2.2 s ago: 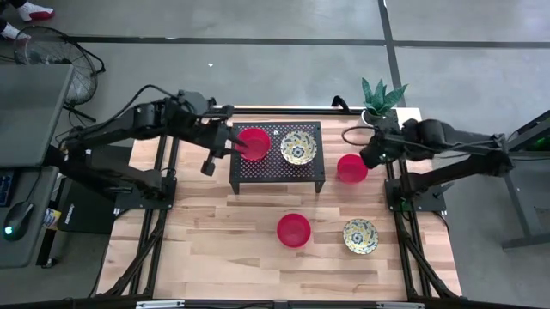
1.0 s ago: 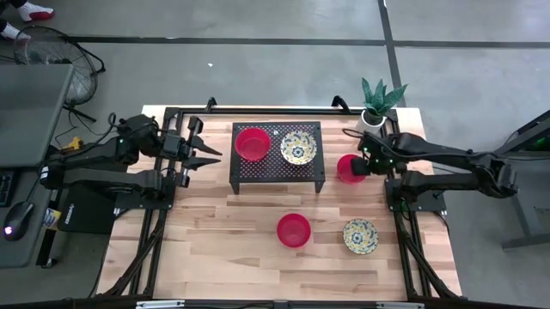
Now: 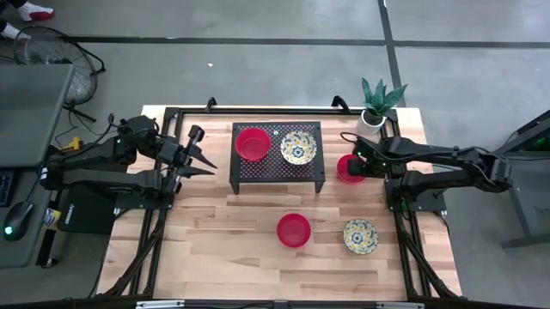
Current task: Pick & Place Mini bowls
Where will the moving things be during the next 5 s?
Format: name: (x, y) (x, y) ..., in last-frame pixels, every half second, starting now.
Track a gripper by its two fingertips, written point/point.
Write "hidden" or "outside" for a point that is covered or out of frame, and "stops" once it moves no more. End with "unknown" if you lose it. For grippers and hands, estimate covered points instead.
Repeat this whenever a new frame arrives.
red bowl: (352, 168) (352, 176) (356, 168) (354, 140) (329, 118) (295, 114) (267, 116) (255, 121) (253, 129) (252, 134) (252, 137)
robot's left gripper: (217, 169)/(215, 174) (217, 167)/(215, 172) (219, 161)/(218, 166) (221, 156)/(220, 161) (221, 156)/(220, 161) (221, 157)/(219, 161) (219, 163)/(217, 168) (217, 168)/(215, 173) stops
robot's right gripper: (363, 176)/(368, 176) (365, 176)/(365, 176) (372, 170)/(372, 170) (373, 132)/(373, 132) (342, 111)/(342, 111) (306, 107)/(306, 107) (278, 106)/(278, 106) (265, 118)/(265, 118) (263, 123)/(263, 123) (263, 126)/(263, 126) (261, 128)/(261, 128)

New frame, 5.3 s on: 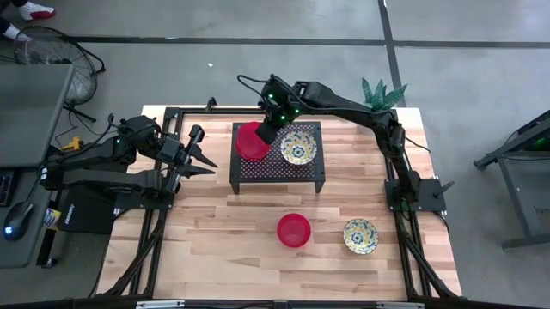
robot's right gripper: (263, 129)/(263, 129) (264, 130)/(264, 130) (261, 131)/(265, 127) (269, 122)/(272, 117) (305, 136)/(305, 135) (332, 151)/(332, 151) (361, 187)/(361, 187) (364, 217)/(364, 217) (363, 225)/(367, 220) (359, 225)/(362, 218) (360, 224)/(361, 218)

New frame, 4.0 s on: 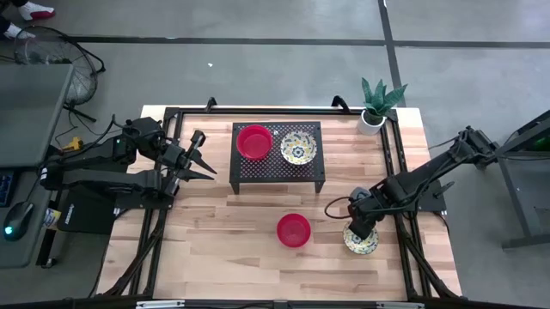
floral patterned bowl: (360, 236) (360, 236) (360, 236) (358, 239) (354, 242) (352, 233) (345, 199) (330, 167) (311, 148) (299, 140) (299, 139)
robot's right gripper: (363, 225)/(367, 220) (359, 225)/(362, 218) (360, 224)/(361, 218) (362, 224)/(362, 224) (360, 231)/(360, 231) (361, 222)/(361, 222) (357, 193)/(357, 193) (343, 159)/(343, 159) (323, 136)/(323, 136) (310, 134)/(310, 134) (314, 131)/(314, 131)

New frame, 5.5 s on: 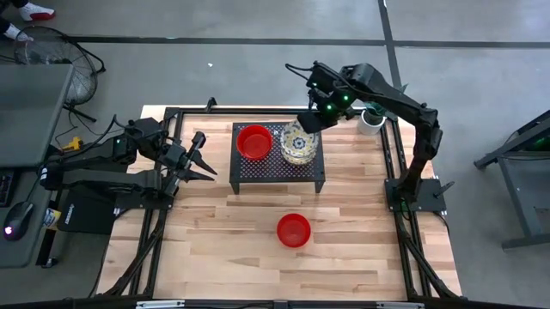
robot's right gripper: (313, 132)/(313, 132) (313, 135)/(313, 135) (314, 135)/(314, 135) (313, 136)/(313, 136) (314, 137)/(314, 137) (314, 136)/(314, 136) (310, 142)/(310, 142) (308, 142)/(308, 142) (308, 143)/(308, 143) (308, 141)/(309, 141) (305, 133)/(310, 131)

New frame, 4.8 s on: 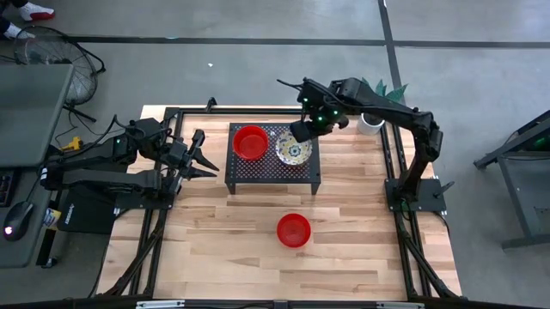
robot's left gripper: (219, 171)/(217, 176) (219, 171)/(217, 176) (219, 171)/(217, 175) (220, 170)/(218, 174) (222, 162)/(221, 166) (223, 156)/(222, 160) (224, 153)/(223, 158) (224, 152)/(224, 156) (227, 148)/(227, 153) (231, 153)/(231, 157) (234, 172)/(233, 176)
robot's right gripper: (306, 138)/(310, 137) (312, 120)/(317, 117) (317, 124)/(317, 124) (303, 133)/(303, 133) (296, 140)/(296, 140) (298, 137)/(298, 137) (297, 137)/(297, 137) (293, 140)/(293, 140) (294, 141)/(294, 141) (315, 152)/(315, 152) (327, 181)/(327, 181)

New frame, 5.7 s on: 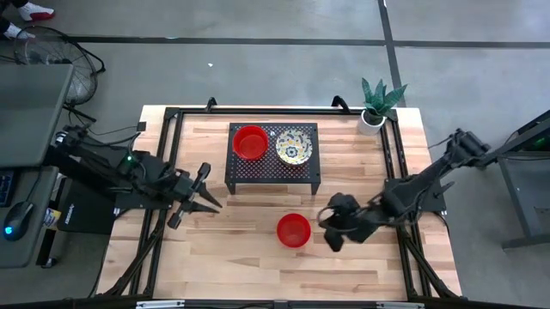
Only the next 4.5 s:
red bowl: (294, 230) (294, 230) (294, 230) (294, 230) (295, 231) (296, 234) (287, 231) (282, 205) (275, 187) (271, 166)
robot's left gripper: (222, 207)/(220, 212) (216, 221)/(213, 226) (218, 231)/(215, 236) (226, 235)/(224, 240) (229, 233)/(226, 237) (229, 233)/(226, 237) (230, 229)/(229, 233) (238, 203)/(238, 207) (244, 191)/(244, 195) (257, 197)/(258, 202)
robot's right gripper: (319, 225)/(319, 225) (316, 237)/(316, 237) (309, 228)/(315, 226) (309, 229)/(315, 228) (307, 231)/(313, 229) (309, 232)/(309, 232) (298, 228)/(298, 228) (294, 195)/(294, 195) (287, 176)/(287, 176) (286, 155)/(286, 155)

